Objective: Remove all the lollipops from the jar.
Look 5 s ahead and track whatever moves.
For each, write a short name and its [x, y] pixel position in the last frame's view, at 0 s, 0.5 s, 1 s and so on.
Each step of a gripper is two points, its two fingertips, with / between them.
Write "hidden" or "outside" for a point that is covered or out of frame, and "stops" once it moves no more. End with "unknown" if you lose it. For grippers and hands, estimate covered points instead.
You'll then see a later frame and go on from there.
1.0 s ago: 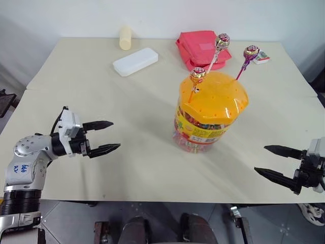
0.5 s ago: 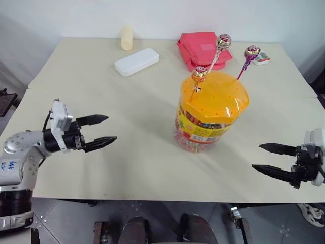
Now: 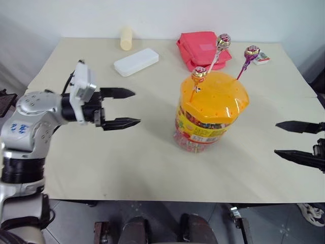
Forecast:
orange lollipop: [196, 82] [200, 82] [200, 82] [199, 65] [169, 34] [92, 111] [84, 131] [85, 130] hidden hidden hidden
silver lollipop with white stick: [220, 48] [224, 48] [224, 48] [223, 48] [220, 47] [223, 47] [220, 48] [223, 47] [223, 47] [224, 46] [224, 37]
left gripper: [136, 94]/[141, 120] [174, 82]/[177, 106] [200, 79]/[203, 95] [200, 62]/[204, 68] [170, 29]/[174, 34] [93, 108]/[96, 111] [83, 128]/[87, 130] [66, 110]/[90, 115] [143, 62]/[157, 82] [200, 33]/[207, 57] [216, 31]/[221, 44]
right gripper: [275, 125]/[274, 151] [275, 114]/[274, 146] [276, 106]/[271, 141] [280, 104]/[275, 139] [278, 105]/[278, 139] [269, 111]/[269, 138] [266, 111]/[265, 135] [269, 110]/[267, 134] [275, 106]/[269, 128] [286, 102]/[277, 123] [295, 104]/[283, 126]

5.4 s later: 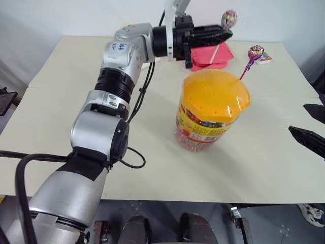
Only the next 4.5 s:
orange lollipop: hidden [85, 130] [85, 130] [83, 129] [83, 129] [83, 129] [80, 129] [77, 129] stops
silver lollipop with white stick: [225, 30] [148, 50] [112, 114] [113, 124] [112, 122] [112, 122] [110, 122] stops
purple lollipop: [252, 59] [252, 59] [254, 59] [253, 59] [252, 59] [252, 59] [252, 59] [260, 46] [289, 77] [291, 129]
left gripper: [229, 29]/[233, 34] [150, 48]/[153, 53] [112, 112]/[116, 115] [92, 117]/[115, 126] [100, 103]/[119, 116] [125, 77]/[131, 104] [130, 83]/[129, 115] [130, 86]/[128, 119] [126, 91]/[123, 122] [123, 98]/[119, 127]
right gripper: [303, 105]/[288, 128] [296, 99]/[284, 120] [286, 95]/[276, 116] [281, 95]/[273, 116] [283, 92]/[273, 113] [265, 73]/[251, 90] [243, 63]/[234, 73] [244, 48]/[241, 52] [276, 79]/[275, 82] [284, 130]/[283, 132]

